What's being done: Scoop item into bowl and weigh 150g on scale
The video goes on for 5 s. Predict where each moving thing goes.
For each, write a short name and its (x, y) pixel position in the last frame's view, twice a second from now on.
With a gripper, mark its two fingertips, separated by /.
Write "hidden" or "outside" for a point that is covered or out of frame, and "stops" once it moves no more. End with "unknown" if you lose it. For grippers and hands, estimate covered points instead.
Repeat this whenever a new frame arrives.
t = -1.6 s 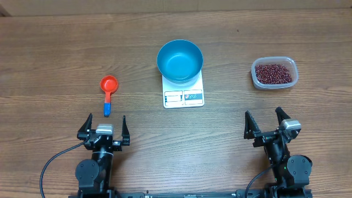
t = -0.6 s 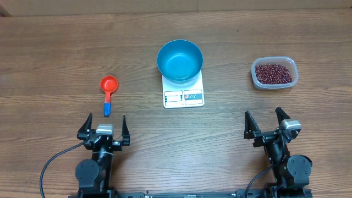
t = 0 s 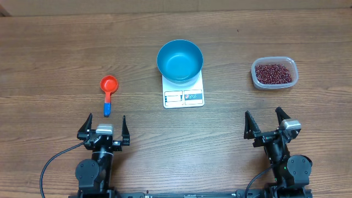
robot's left gripper: (93, 115)/(123, 117) (93, 115)/(123, 117) (93, 115)/(123, 117) (93, 115)/(123, 117) (93, 115)/(123, 117) (95, 114)/(126, 118) (97, 98)/(128, 104) (103, 73)/(131, 76) (101, 73)/(122, 73) (91, 75)/(107, 74) (99, 82)/(111, 81)

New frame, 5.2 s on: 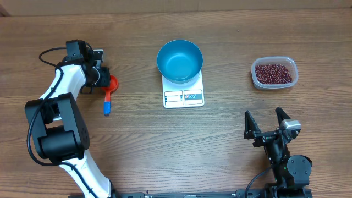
red scoop with blue handle: (109, 92) (112, 90) (111, 73) (137, 67) (155, 68) (155, 67) (155, 67) (170, 66) (183, 67) (189, 68) (191, 69)
robot's left gripper: (100, 80)/(110, 79) (106, 80)/(106, 80) (101, 69)/(101, 69) (126, 67)/(126, 67) (140, 69)/(140, 69) (140, 68)/(140, 68) (141, 68)/(141, 67) (156, 66)/(156, 65) (169, 69)/(170, 69) (173, 70)/(173, 70) (177, 72)/(177, 72)
robot's right gripper: (249, 112)/(276, 108) (249, 112)/(276, 108) (249, 112)/(276, 108) (249, 112)/(276, 108) (247, 113)/(275, 108) (238, 118)/(263, 108) (247, 116)/(274, 107) (244, 102)/(261, 96) (225, 79)/(234, 82) (199, 78)/(206, 80) (196, 75)/(200, 77)

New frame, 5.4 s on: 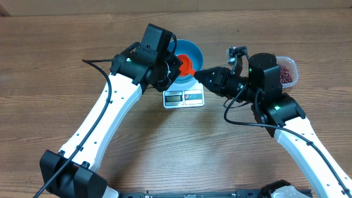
red scoop with blue handle: (193, 69) (194, 70) (217, 72) (240, 73) (256, 78) (266, 82) (272, 84) (272, 83) stops
robot's left gripper: (177, 72)/(178, 72) (180, 74)/(181, 73) (166, 80)/(184, 59) (155, 59)/(179, 49) (161, 64)/(185, 64) (178, 74)/(190, 76) (186, 75)/(187, 75) (193, 86)/(193, 86) (190, 100)/(190, 100) (190, 93)/(190, 93) (189, 94)/(189, 94)
robot's right gripper: (197, 75)/(199, 77) (199, 75)/(199, 75) (204, 74)/(204, 74) (239, 77)/(239, 77) (264, 84)/(264, 84) (267, 89)/(267, 89) (273, 89)/(273, 89) (271, 87)/(271, 87) stops

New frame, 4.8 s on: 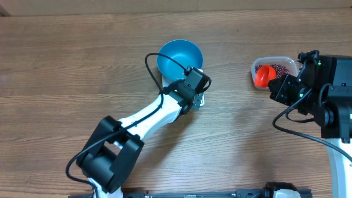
robot's left gripper: (189, 94)/(189, 94) (189, 96)/(189, 96) (187, 95)/(187, 95) (187, 95)/(187, 95) (187, 96)/(187, 96) (187, 96)/(187, 96) (183, 99)/(183, 99) (183, 85)/(183, 86) (166, 103)/(166, 103) (157, 106)/(160, 108) (148, 100)/(170, 115)

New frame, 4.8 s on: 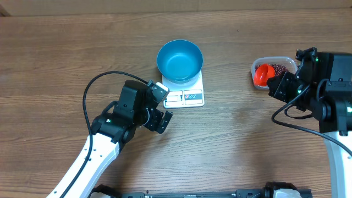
red scoop with blue handle: (271, 80) (271, 80) (271, 80) (271, 80) (271, 80) (271, 80) (274, 71) (289, 61) (301, 57) (291, 63) (288, 68)
robot's left gripper: (148, 100)/(170, 115) (148, 101)/(170, 116) (144, 97)/(168, 111) (137, 113)/(162, 127) (143, 108)/(166, 123) (144, 107)/(168, 121) (144, 107)/(167, 122) (145, 104)/(169, 118) stops
robot's right gripper: (270, 83)/(270, 83) (270, 83)/(270, 83) (270, 84)/(270, 84) (270, 84)/(270, 84) (270, 84)/(270, 84) (270, 83)/(270, 83) (269, 83)/(269, 83) (289, 64)/(289, 64) (305, 60)/(305, 60) (291, 67)/(291, 67) (295, 68)/(295, 68)

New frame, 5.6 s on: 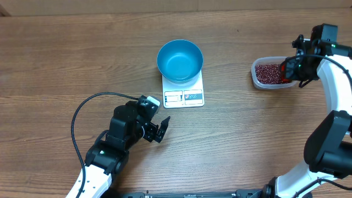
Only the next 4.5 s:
red scoop with blue handle: (288, 72) (284, 74) (281, 76) (278, 75) (276, 75) (275, 75) (283, 76) (289, 74) (281, 70) (272, 65)
robot's right gripper: (288, 76)/(288, 76) (277, 78)/(277, 78) (279, 80)/(279, 80) (276, 80)/(276, 80) (274, 78)/(274, 78) (272, 81)/(272, 81) (282, 81)/(282, 81) (289, 80)/(289, 80) (291, 77)/(291, 77) (271, 73)/(271, 73)

